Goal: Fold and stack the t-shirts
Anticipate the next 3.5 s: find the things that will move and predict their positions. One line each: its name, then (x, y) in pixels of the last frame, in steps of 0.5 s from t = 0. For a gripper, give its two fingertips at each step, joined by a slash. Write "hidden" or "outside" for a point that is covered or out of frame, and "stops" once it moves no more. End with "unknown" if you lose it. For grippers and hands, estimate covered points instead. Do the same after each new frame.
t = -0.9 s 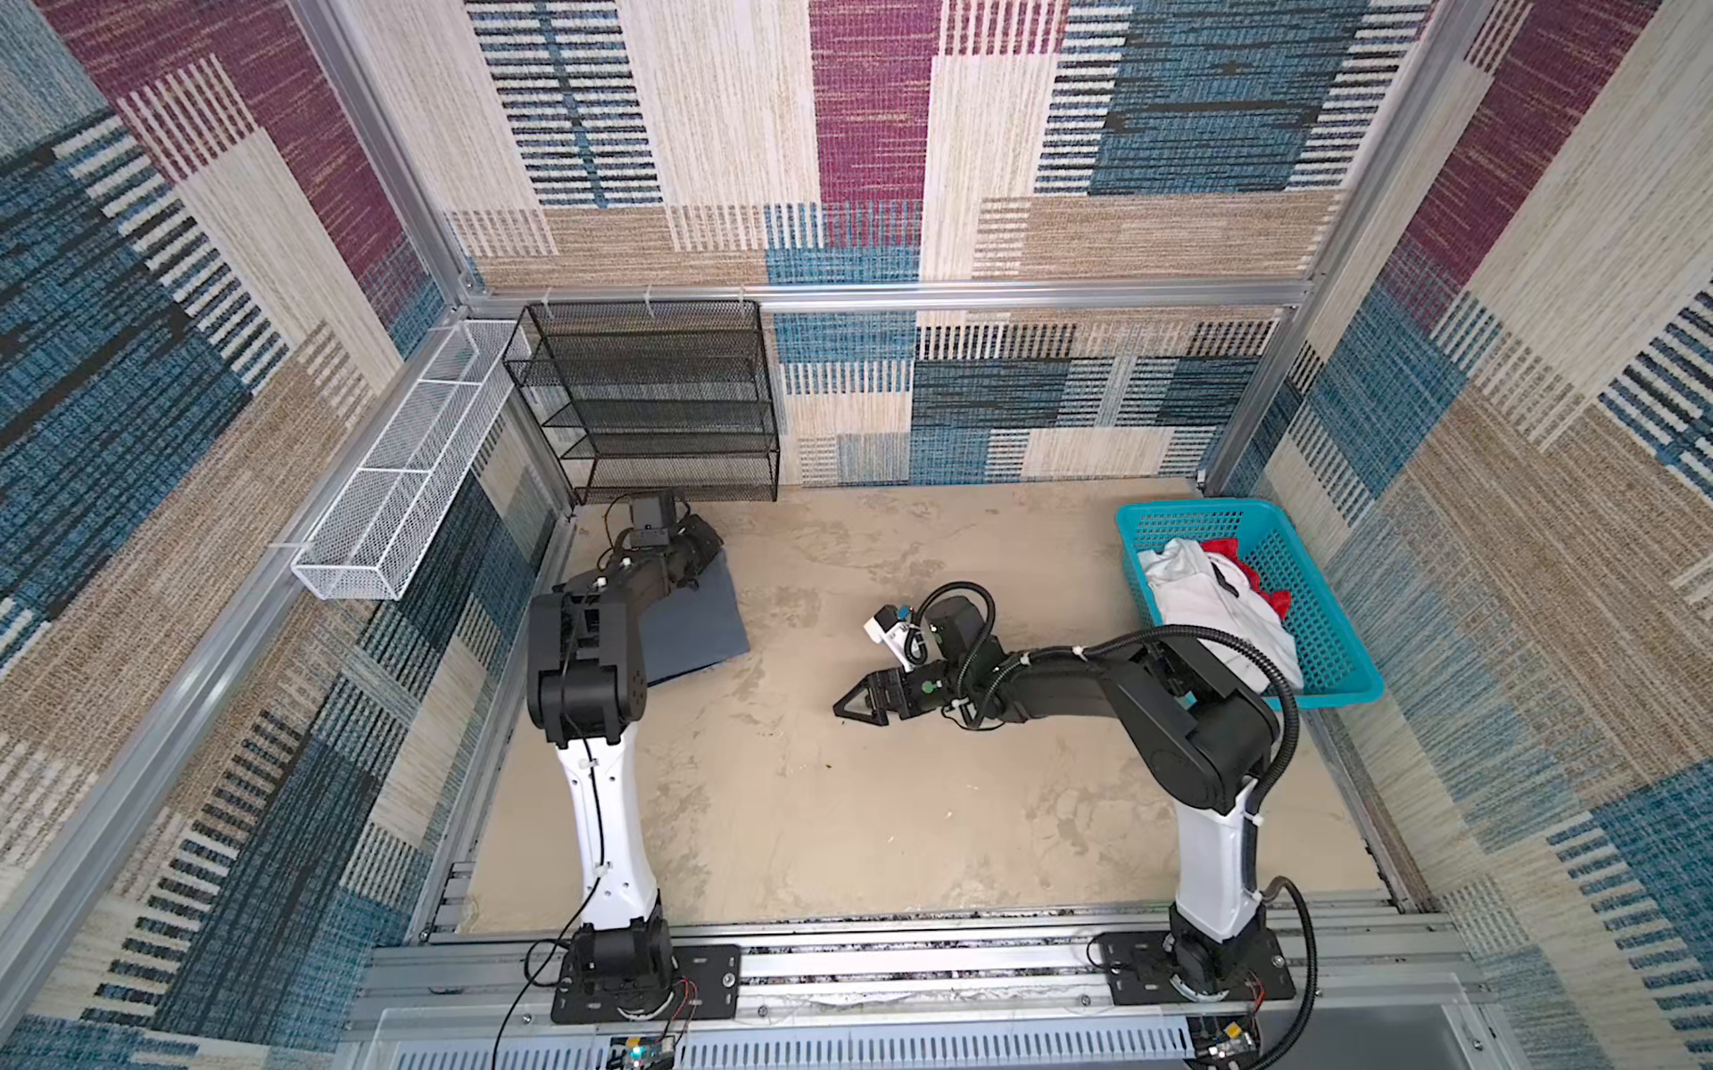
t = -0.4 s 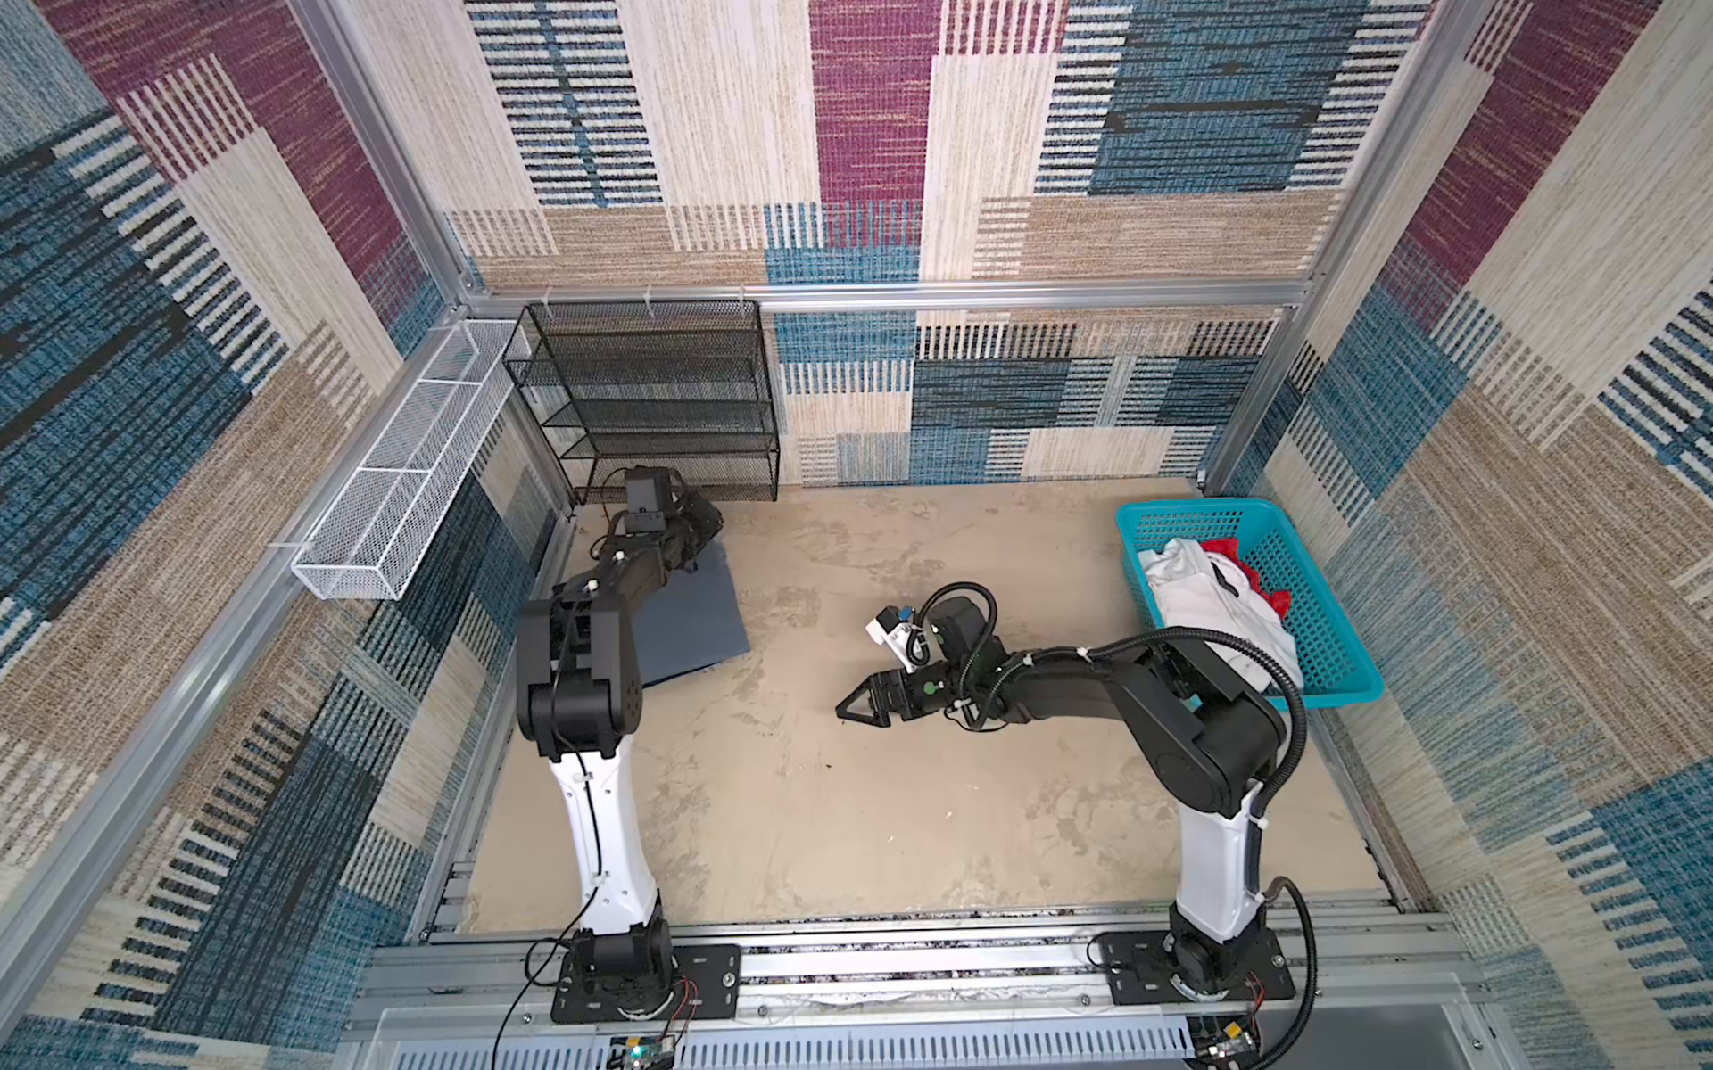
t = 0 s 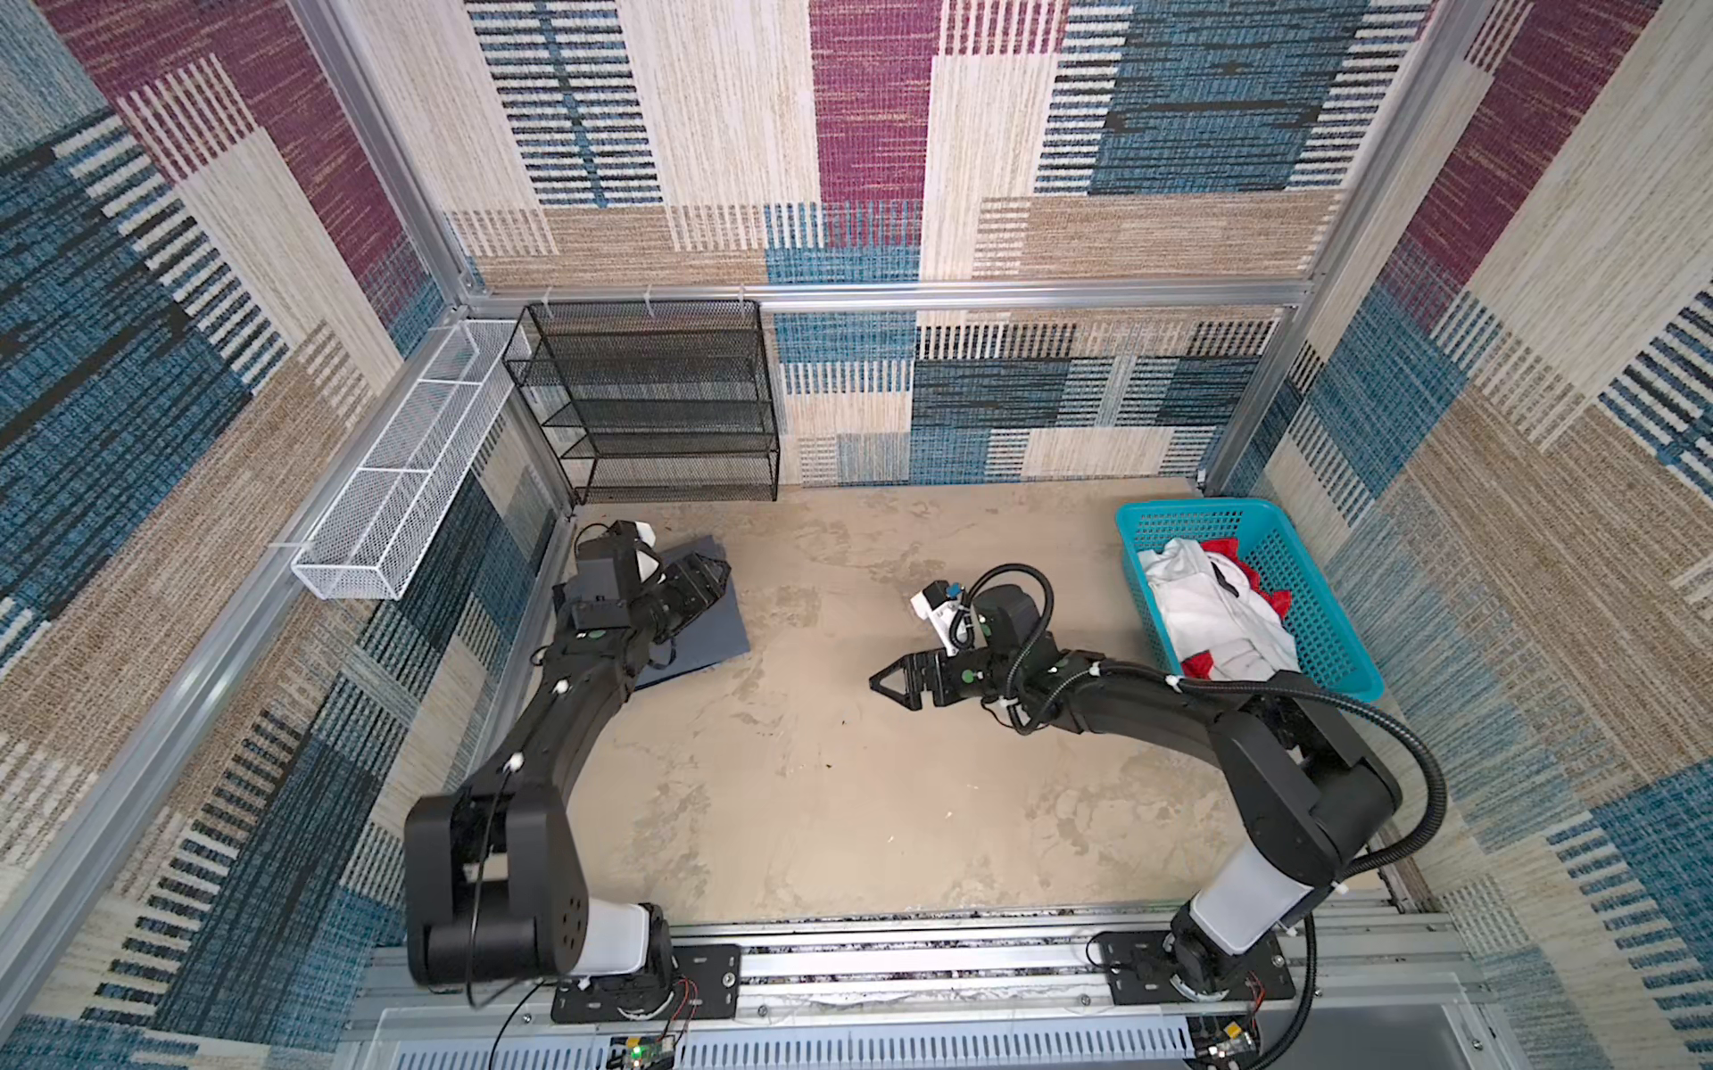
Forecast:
left gripper: (728, 564)/(723, 580) (579, 586)/(666, 696) (559, 587)/(678, 673) (557, 586)/(697, 640) stops
right gripper: (870, 679)/(873, 685) (993, 654)/(1026, 666) (1075, 658)/(1143, 677) (1095, 644)/(1201, 659) (1095, 640)/(1210, 653) (1095, 638)/(1210, 652) (1097, 618)/(1210, 634) (1095, 618)/(1207, 634)

